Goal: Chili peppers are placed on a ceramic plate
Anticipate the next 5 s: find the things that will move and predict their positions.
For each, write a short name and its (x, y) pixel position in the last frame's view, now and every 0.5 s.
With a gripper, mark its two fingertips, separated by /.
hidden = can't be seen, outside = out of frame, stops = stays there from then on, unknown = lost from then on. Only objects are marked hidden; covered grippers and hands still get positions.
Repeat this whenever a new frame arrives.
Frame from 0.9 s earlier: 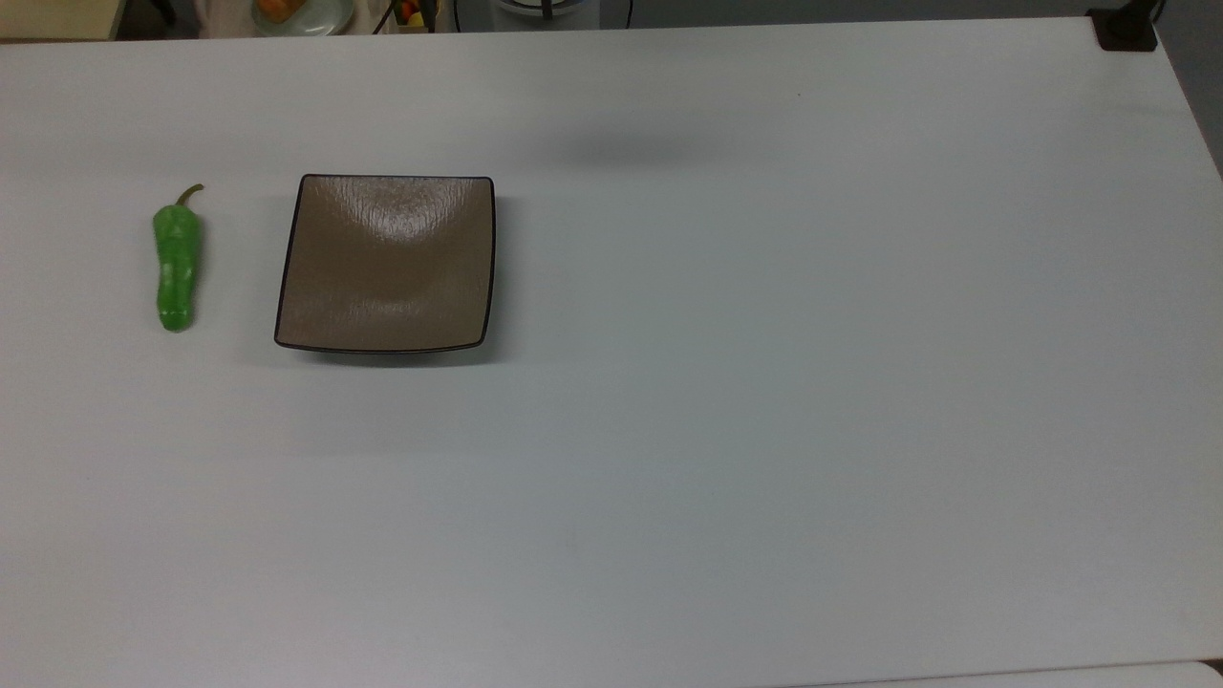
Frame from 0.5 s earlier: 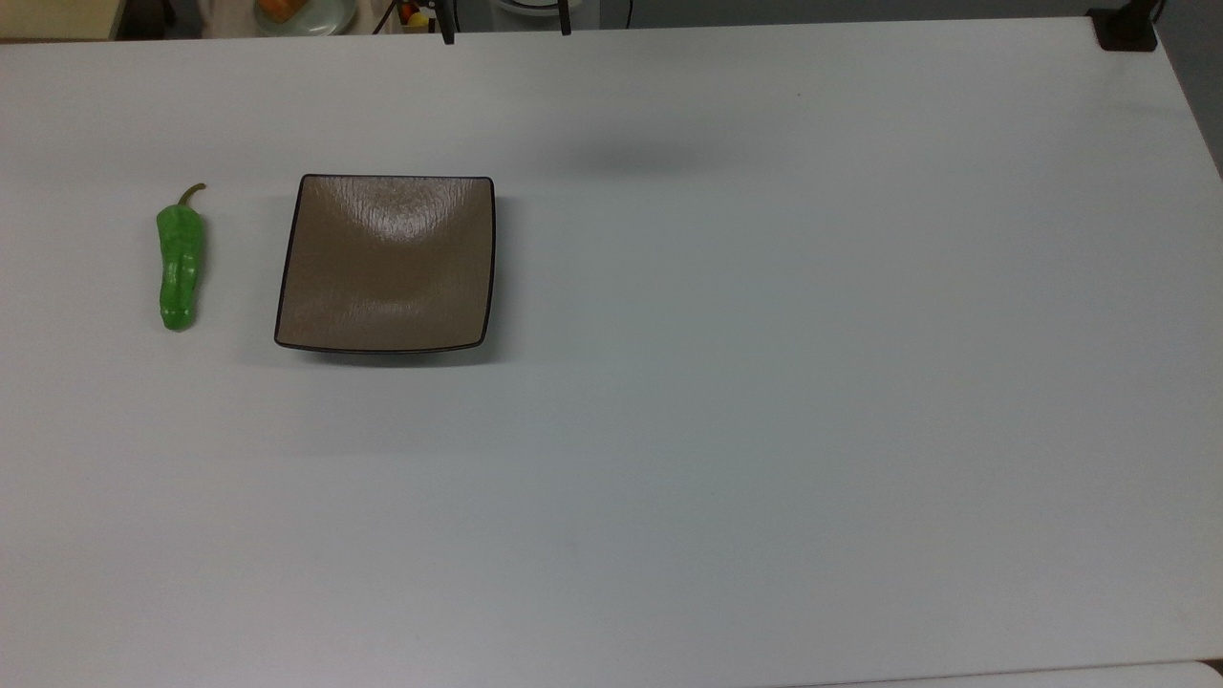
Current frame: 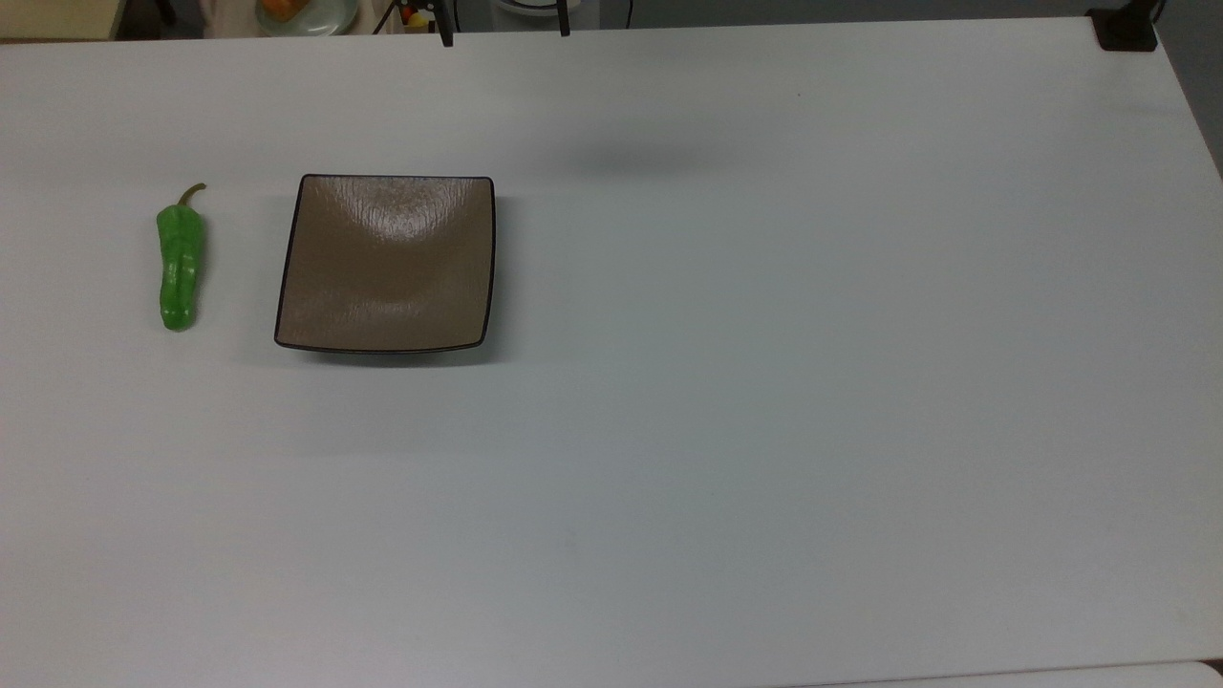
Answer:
green chili pepper: (180, 262) (180, 262) (180, 262) (180, 262) (180, 262) (180, 262) (180, 262) (177, 263) (171, 257) (166, 200) (251, 167)
gripper: (452, 38)/(558, 28) (347, 51)/(451, 34) (166, 70)/(264, 74) (100, 116)/(193, 120) (74, 166)/(164, 173) (103, 217)/(188, 224) (128, 244)/(209, 250) (152, 256)/(210, 257) (160, 258)/(194, 259) (156, 191)/(195, 190) (236, 155)/(277, 149)

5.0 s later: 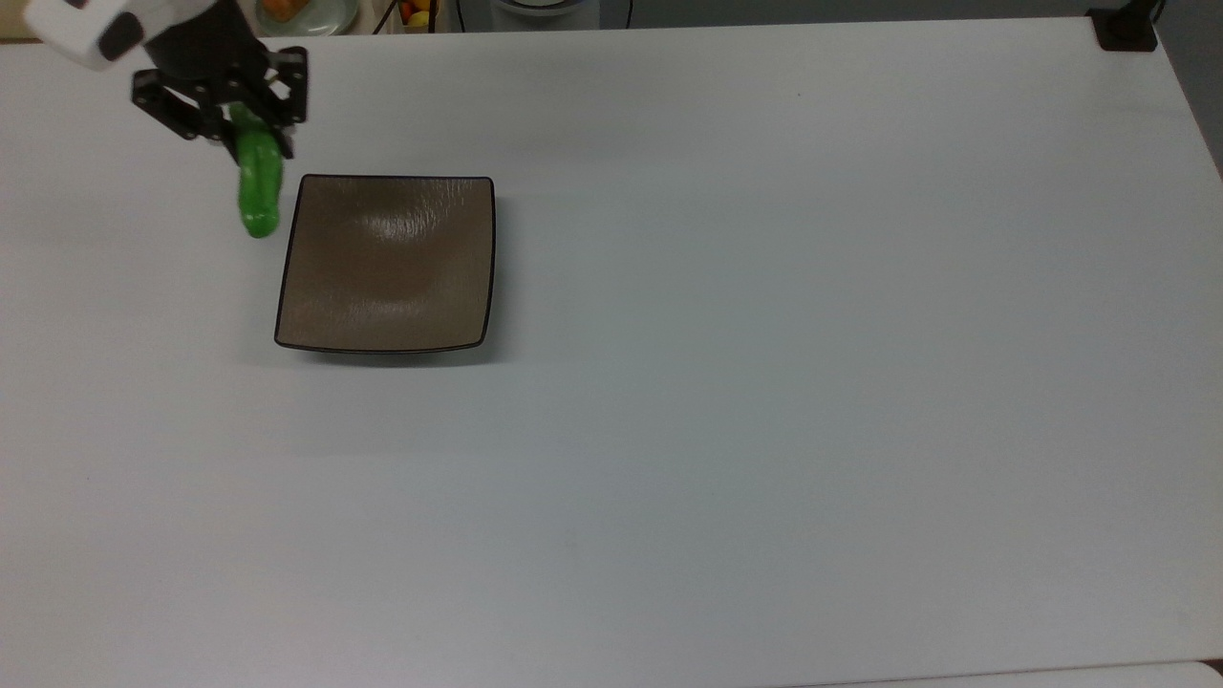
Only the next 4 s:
green chili pepper: (258, 164) (354, 189) (380, 219) (386, 248) (388, 262) (391, 274) (372, 268) stops
gripper: (245, 157)/(286, 151) (346, 179)/(387, 174) (365, 205)/(403, 200) (371, 235)/(407, 232) (375, 249)/(410, 246) (377, 262)/(411, 260) (346, 255)/(429, 250) (354, 167)/(451, 169) (450, 34)/(557, 31)

